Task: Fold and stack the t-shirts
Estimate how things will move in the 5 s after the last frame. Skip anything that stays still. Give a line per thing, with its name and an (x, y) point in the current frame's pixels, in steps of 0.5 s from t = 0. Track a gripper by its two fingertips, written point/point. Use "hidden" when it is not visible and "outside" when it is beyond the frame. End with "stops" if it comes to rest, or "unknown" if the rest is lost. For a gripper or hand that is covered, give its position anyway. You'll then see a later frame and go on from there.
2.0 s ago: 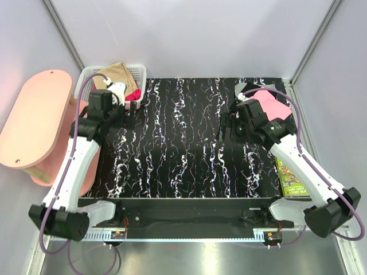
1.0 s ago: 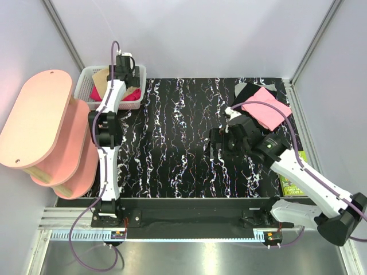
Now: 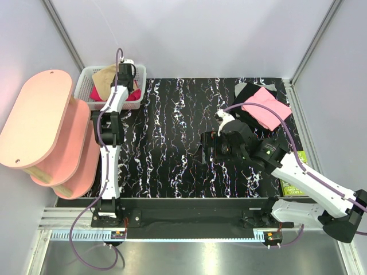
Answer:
tan t-shirt: (112, 82) (119, 83) (142, 86) (182, 151) (174, 180) (174, 181) (173, 181) (172, 182) (171, 182) (171, 178) (170, 148)
robot's left gripper: (124, 88)/(124, 88) (119, 77)/(119, 77) (119, 45)/(119, 45) (156, 106)/(156, 106) (161, 143)/(171, 152) (148, 150)/(157, 159) (154, 168)/(161, 180) (160, 172)/(169, 186) (173, 175)/(180, 189) (172, 173)/(172, 173) (151, 127)/(151, 127)
robot's right gripper: (194, 157)/(212, 154) (191, 159)/(209, 156) (198, 159)/(216, 155) (211, 159)/(229, 156) (208, 164)/(226, 161) (202, 192)/(220, 188) (196, 197)/(214, 195) (193, 196)/(201, 196) (196, 197)/(198, 197) (197, 197)/(198, 197) (198, 168)/(198, 168)

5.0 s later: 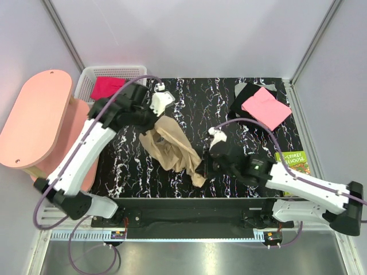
tan t-shirt: (171, 149) (165, 143) (185, 168) (187, 161) (194, 157) stops
robot's left gripper: (153, 127)/(153, 127) (128, 109)/(128, 109) (148, 147)/(148, 147) (161, 129)/(162, 132) (148, 120)/(155, 134) (145, 169)/(146, 182) (160, 162)/(161, 175) (161, 170)/(161, 172) (159, 168)/(159, 168) (157, 163)/(160, 174) (158, 170)/(162, 188)
robot's right gripper: (197, 170)/(197, 170) (224, 140)/(225, 140) (228, 146)/(228, 146) (236, 140)/(236, 140) (227, 132)/(246, 135) (214, 160)/(233, 160) (214, 167)/(233, 168) (212, 167)/(231, 169) (207, 185)/(226, 183) (206, 176)/(225, 174) (208, 178)/(227, 175)

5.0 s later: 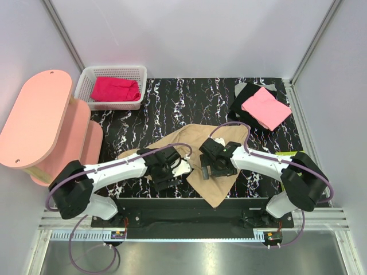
tan t-shirt: (194, 157) (194, 157) (194, 157) (196, 155) (196, 155) (196, 155) (196, 155) (196, 155) (197, 160) (197, 166) (198, 173)
robot's left gripper: (158, 171)/(162, 187) (163, 174)/(166, 183) (165, 176)/(165, 176) (161, 171)/(161, 171) (160, 171)/(160, 171) (159, 173)/(159, 173) (158, 172)/(158, 172) (158, 172)/(158, 172) (152, 148)/(152, 148) (112, 115)/(112, 115) (128, 163)/(128, 163)
robot's right gripper: (208, 178)/(227, 175) (207, 177)/(226, 174) (207, 177)/(226, 174) (211, 175)/(218, 173) (209, 173)/(219, 172) (211, 171)/(220, 169) (213, 172)/(219, 170) (214, 171)/(214, 171) (215, 150)/(215, 150) (251, 136)/(251, 136) (248, 143)/(248, 143)

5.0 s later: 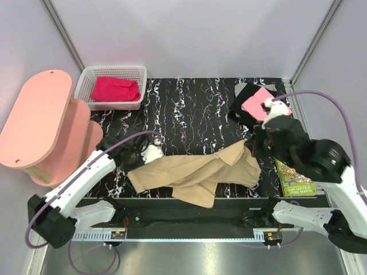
tan t-shirt: (198, 173) (195, 168) (194, 164) (194, 165) (194, 166) (195, 166) (193, 163) (187, 156) (196, 125) (190, 152) (185, 159)
robot's left gripper: (129, 166)/(129, 166) (138, 149)/(139, 150) (131, 126)/(142, 141) (135, 156)/(141, 173) (139, 159)/(141, 165) (139, 156)/(141, 162) (139, 157)/(139, 157) (131, 118)/(131, 118) (69, 77)/(69, 77) (56, 121)/(56, 121) (106, 128)/(106, 128)
robot's right gripper: (247, 142)/(247, 142) (238, 125)/(238, 125) (229, 124)/(229, 124) (227, 126)/(227, 126) (227, 129)/(227, 129) (227, 130)/(227, 130) (227, 130)/(227, 130) (229, 114)/(229, 114) (272, 85)/(272, 85) (294, 114)/(294, 114) (250, 103)/(250, 103)

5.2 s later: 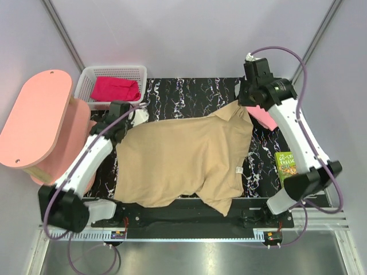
tan t-shirt: (184, 159) (176, 148) (175, 141) (174, 148) (173, 155) (173, 155) (173, 155) (174, 153) (178, 145) stops
robot's left gripper: (111, 123)/(111, 123) (110, 109)/(110, 109) (108, 102)/(108, 102) (106, 123)/(106, 123) (105, 133)/(108, 137) (113, 114)/(121, 123) (119, 128)/(125, 137) (120, 124)/(126, 133) (121, 114)/(126, 122) (121, 124)/(129, 134) (125, 144)/(131, 154)
robot's right gripper: (242, 102)/(242, 102) (233, 103)/(233, 103) (231, 96)/(231, 96) (232, 133)/(232, 133) (225, 145)/(237, 147) (215, 124)/(223, 126) (215, 134)/(221, 136) (218, 134)/(224, 137) (220, 124)/(229, 128) (209, 143)/(220, 143) (218, 172)/(230, 175)

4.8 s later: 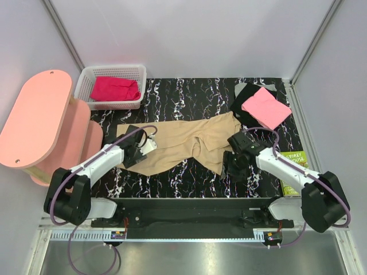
tan t-shirt: (178, 144) (178, 144) (178, 144) (178, 145) (178, 151) (180, 157) (181, 159) (182, 157) (183, 156) stops
robot's left gripper: (122, 152)/(127, 162) (128, 139)/(133, 148) (128, 138)/(133, 148) (132, 133)/(136, 142) (128, 131)/(132, 139) (128, 131)/(132, 140) (125, 135)/(130, 144) (123, 139)/(128, 148) (116, 134)/(121, 143) (123, 128)/(129, 137) (132, 126)/(138, 133)
robot's right gripper: (220, 177)/(232, 180) (216, 172)/(227, 175) (218, 174)/(224, 176) (223, 176)/(224, 176) (231, 185)/(232, 185) (224, 163)/(236, 168) (222, 149)/(230, 152) (224, 142)/(231, 144) (234, 141)/(240, 144) stops

